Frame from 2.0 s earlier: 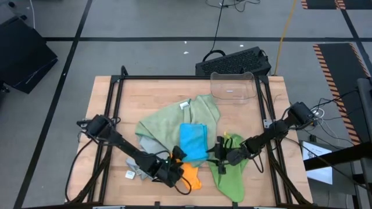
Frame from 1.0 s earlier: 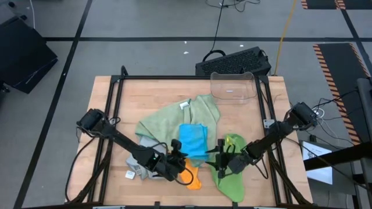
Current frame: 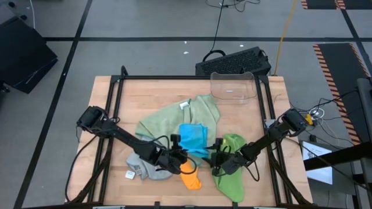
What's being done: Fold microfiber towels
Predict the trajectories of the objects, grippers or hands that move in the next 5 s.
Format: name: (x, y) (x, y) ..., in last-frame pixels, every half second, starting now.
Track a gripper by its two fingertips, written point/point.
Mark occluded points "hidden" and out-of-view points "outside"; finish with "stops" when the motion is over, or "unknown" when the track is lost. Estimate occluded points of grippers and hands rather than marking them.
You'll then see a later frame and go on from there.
blue microfiber towel: (193, 140) (192, 140) (191, 135) (191, 133) (191, 134) (191, 134) (191, 133) (191, 133) (190, 131) (190, 129) (190, 125)
robot's left gripper: (188, 150)/(188, 150) (187, 151)/(187, 151) (181, 135)/(182, 135) (181, 124)/(181, 127) (179, 123)/(180, 130) (182, 139)/(181, 146) (184, 136)/(183, 142) (183, 130)/(182, 141) (183, 132)/(183, 136) (184, 127)/(184, 127) (182, 120)/(182, 121)
robot's right gripper: (202, 157)/(203, 149) (201, 156)/(201, 156) (197, 137)/(197, 137) (198, 131)/(198, 129) (199, 130)/(200, 125) (197, 130)/(199, 125) (198, 134)/(199, 129) (198, 136)/(199, 131) (198, 140)/(199, 135) (203, 146)/(204, 136) (196, 146)/(198, 135)

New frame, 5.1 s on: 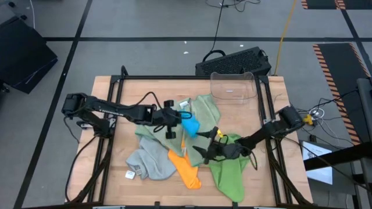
blue microfiber towel: (189, 124) (187, 122) (185, 124) (183, 125) (184, 126) (196, 114) (211, 97) (222, 80) (220, 81) (217, 81) (216, 84)
robot's left gripper: (181, 119)/(181, 119) (181, 117)/(181, 118) (178, 119)/(178, 120) (175, 118)/(175, 119) (178, 119)/(177, 127) (175, 116)/(175, 125) (169, 112)/(172, 120) (168, 112)/(170, 120) (168, 113)/(171, 121) (171, 113)/(173, 121) (171, 113)/(174, 121)
robot's right gripper: (192, 145)/(195, 133) (180, 132)/(188, 120) (186, 127)/(189, 123) (187, 129)/(187, 128) (189, 127)/(189, 127) (201, 119)/(202, 119) (220, 94)/(220, 94) (228, 79)/(228, 79) (225, 78)/(225, 78) (222, 81)/(222, 81) (219, 87)/(219, 87)

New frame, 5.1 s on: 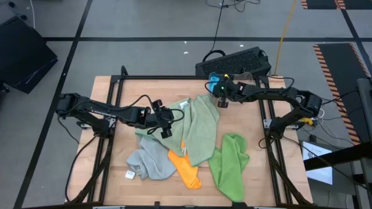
blue microfiber towel: (216, 85) (216, 86) (217, 88) (218, 89) (219, 90) (219, 91) (219, 92) (219, 92) (218, 92) (217, 90) (215, 89)
robot's right gripper: (219, 88)/(219, 88) (221, 93)/(221, 91) (222, 96)/(222, 90) (223, 97)/(224, 91) (225, 93)/(225, 92) (219, 98)/(219, 98) (219, 96)/(219, 96) (222, 86)/(222, 86) (217, 93)/(217, 93) (217, 85)/(217, 85) (214, 85)/(214, 85)

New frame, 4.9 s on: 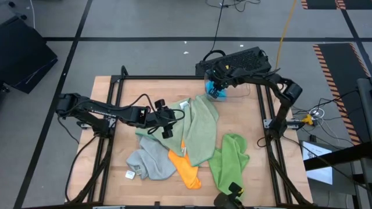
robot's left gripper: (174, 113)/(176, 121) (174, 113)/(176, 121) (177, 114)/(179, 122) (177, 114)/(179, 122) (177, 114)/(179, 122) (180, 121)/(181, 130) (184, 136)/(185, 144) (195, 146)/(197, 155) (194, 143)/(197, 156) (195, 157)/(196, 168) (195, 157)/(195, 160)
robot's right gripper: (215, 85)/(215, 85) (214, 84)/(214, 84) (214, 92)/(214, 92) (214, 95)/(214, 95) (217, 91)/(217, 91) (221, 101)/(221, 101) (214, 125)/(214, 125) (214, 137)/(214, 137) (215, 145)/(215, 145) (217, 152)/(217, 152) (218, 153)/(218, 153)

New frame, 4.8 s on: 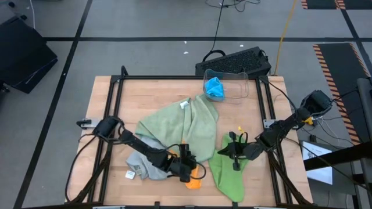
robot's left gripper: (195, 157)/(195, 165) (194, 157)/(194, 158) (192, 154)/(192, 154) (197, 156)/(197, 157) (193, 154)/(193, 156) (196, 154)/(196, 155) (197, 170)/(196, 171) (190, 158)/(190, 160) (184, 132)/(185, 134) (183, 119)/(183, 120) (182, 110)/(183, 112)
robot's right gripper: (218, 153)/(218, 153) (217, 150)/(217, 150) (207, 155)/(208, 150) (196, 152)/(198, 144) (201, 148)/(202, 147) (200, 151)/(203, 142) (202, 143)/(204, 138) (213, 153)/(213, 152) (209, 140)/(210, 139) (190, 147)/(193, 140) (181, 142)/(187, 135)

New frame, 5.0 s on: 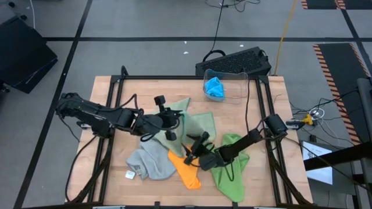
pale green towel with white tag: (196, 128) (198, 128) (193, 128) (190, 124) (188, 122) (186, 121) (186, 120) (186, 121) (186, 123) (191, 112) (190, 125)
robot's left gripper: (182, 110)/(183, 112) (182, 115)/(182, 116) (172, 116)/(172, 117) (163, 101)/(164, 102) (160, 95)/(161, 96) (161, 98)/(162, 99) (162, 98)/(162, 100) (162, 102)/(163, 103) (164, 114)/(164, 115) (165, 108)/(166, 109) (168, 131)/(167, 132)
robot's right gripper: (181, 142)/(187, 135) (186, 137)/(188, 135) (189, 147)/(189, 145) (192, 143)/(194, 136) (196, 136)/(197, 130) (184, 136)/(187, 130) (184, 138)/(187, 132) (188, 132)/(188, 132) (197, 131)/(197, 131) (211, 95)/(211, 95) (212, 111)/(212, 111)

